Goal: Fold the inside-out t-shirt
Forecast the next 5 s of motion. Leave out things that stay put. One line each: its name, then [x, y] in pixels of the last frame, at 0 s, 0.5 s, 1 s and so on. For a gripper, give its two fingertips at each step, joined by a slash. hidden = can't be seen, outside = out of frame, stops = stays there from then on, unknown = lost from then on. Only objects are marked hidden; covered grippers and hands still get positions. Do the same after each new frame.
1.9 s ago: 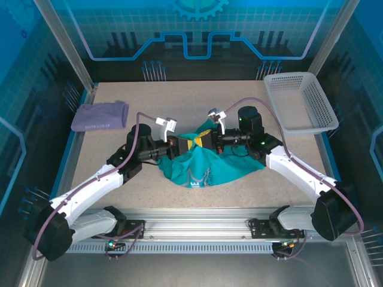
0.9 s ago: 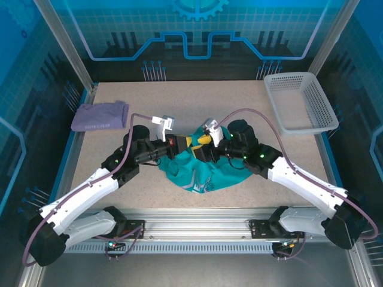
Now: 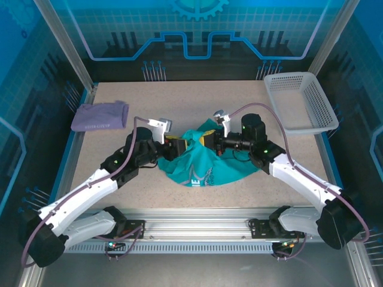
robot's left gripper: [179, 139]/[186, 142] [192, 146]/[192, 146] [196, 155]/[196, 155] [191, 147]/[191, 147] [190, 146]/[191, 146] [184, 140]/[184, 141] [169, 141]/[175, 143] [174, 147]/[183, 153] [181, 146]/[191, 151] [186, 143]/[186, 143] [191, 148]/[191, 149]
robot's right gripper: [200, 137]/[200, 137] [203, 140]/[203, 140] [206, 140]/[206, 139] [212, 145]/[217, 141] [202, 151]/[207, 144] [202, 144]/[202, 144] [196, 144]/[196, 144] [197, 137]/[197, 137] [198, 137]/[198, 136] [203, 136]/[203, 136] [212, 130]/[212, 130]

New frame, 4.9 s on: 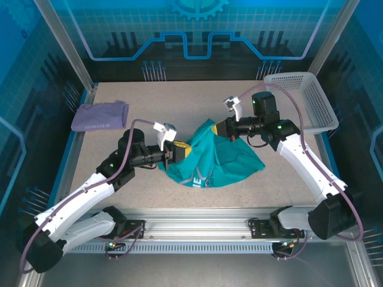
robot's left gripper: [190, 148]/[190, 148] [191, 149]/[191, 149] [189, 150]/[189, 150] [189, 150]/[189, 150] [182, 143]/[182, 143] [169, 141]/[179, 146] [174, 139]/[189, 150] [189, 150]/[189, 150] [188, 148]/[188, 148] [186, 145]/[186, 145] [186, 144]/[187, 144]
robot's right gripper: [212, 128]/[213, 128] [208, 140]/[211, 137] [204, 147]/[211, 134] [205, 138]/[211, 127] [202, 142]/[202, 142] [195, 145]/[196, 144] [195, 141]/[195, 141] [198, 137]/[198, 137] [203, 138]/[208, 133] [193, 156]/[196, 150] [190, 151]/[192, 149]

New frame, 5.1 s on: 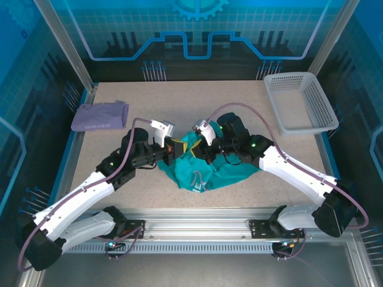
robot's left gripper: [186, 144]/[186, 144] [181, 139]/[182, 140] [182, 140]/[182, 140] [180, 137]/[180, 137] [183, 140]/[183, 140] [175, 139]/[178, 140] [160, 148]/[171, 149] [175, 146]/[175, 146] [184, 150]/[184, 150] stops
robot's right gripper: [191, 150]/[191, 150] [199, 144]/[199, 144] [203, 140]/[203, 140] [207, 143]/[208, 142] [200, 148]/[206, 138] [187, 147]/[187, 147] [184, 134]/[184, 134] [189, 136]/[189, 135] [202, 137]/[205, 136] [206, 144]/[211, 137] [193, 152]/[195, 147]

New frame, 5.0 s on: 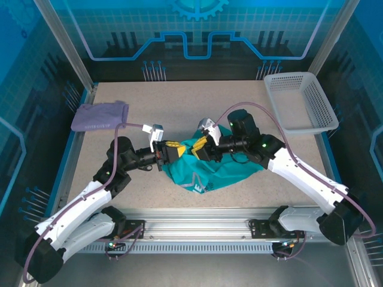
teal t-shirt: [209, 161] [209, 161] [209, 161] [211, 161] [211, 161] [211, 161] [209, 160] [208, 159] [202, 155] [206, 160] [208, 163]
robot's left gripper: [185, 147]/[185, 147] [185, 147]/[185, 147] [184, 147]/[184, 147] [180, 146]/[186, 153] [187, 146]/[194, 155] [188, 147]/[188, 147] [185, 146]/[185, 147] [182, 145]/[182, 145] [157, 141]/[163, 141] [147, 158]/[159, 157] [154, 172]/[166, 170]
robot's right gripper: [193, 152]/[195, 147] [190, 152]/[191, 147] [192, 151]/[192, 151] [194, 142]/[195, 141] [193, 144]/[193, 143] [210, 139]/[215, 135] [201, 152]/[206, 148] [199, 151]/[200, 151] [182, 124]/[182, 123] [192, 179]/[192, 179] [193, 180]/[194, 180]

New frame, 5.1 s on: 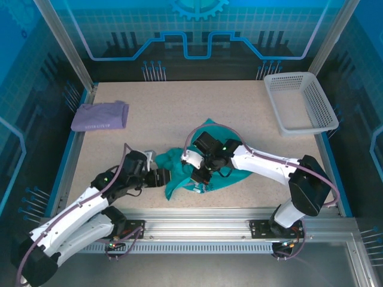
teal t-shirt: [208, 163] [209, 162] [209, 162] [209, 162] [209, 162] [209, 162] [207, 127] [199, 139] [194, 142] [189, 140] [184, 138]
robot's left gripper: [156, 176]/[169, 175] [165, 180]/[178, 185] [167, 180]/[176, 184] [168, 184]/[171, 185] [159, 171]/[159, 171] [153, 168]/[154, 168] [140, 108]/[140, 108] [153, 110]/[154, 110] [156, 112]/[156, 112] [154, 113]/[154, 113] [114, 100]/[114, 100]
robot's right gripper: [193, 178]/[194, 178] [190, 166]/[190, 166] [187, 163]/[187, 163] [186, 162]/[187, 162] [207, 146]/[215, 143] [202, 151]/[202, 150] [235, 101]/[235, 101] [225, 122]/[227, 122] [219, 153]/[231, 149] [224, 175]/[224, 175] [238, 123]/[238, 123]

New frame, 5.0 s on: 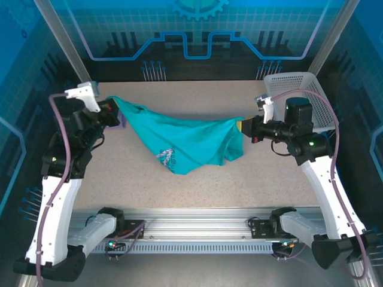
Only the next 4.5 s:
teal t-shirt: [184, 138] [182, 144] [179, 150] [176, 157] stops
robot's left gripper: [113, 100]/[113, 100] [129, 120]/[130, 120] [133, 121]/[133, 121] stops
robot's right gripper: [238, 123]/[238, 123] [215, 140]/[215, 140] [216, 141]/[222, 141] [212, 144]/[215, 144] [210, 127]/[215, 128] [212, 137]/[217, 138] [211, 136]/[216, 137] [209, 137]/[215, 138] [209, 138]/[212, 138] [215, 134]/[215, 134]

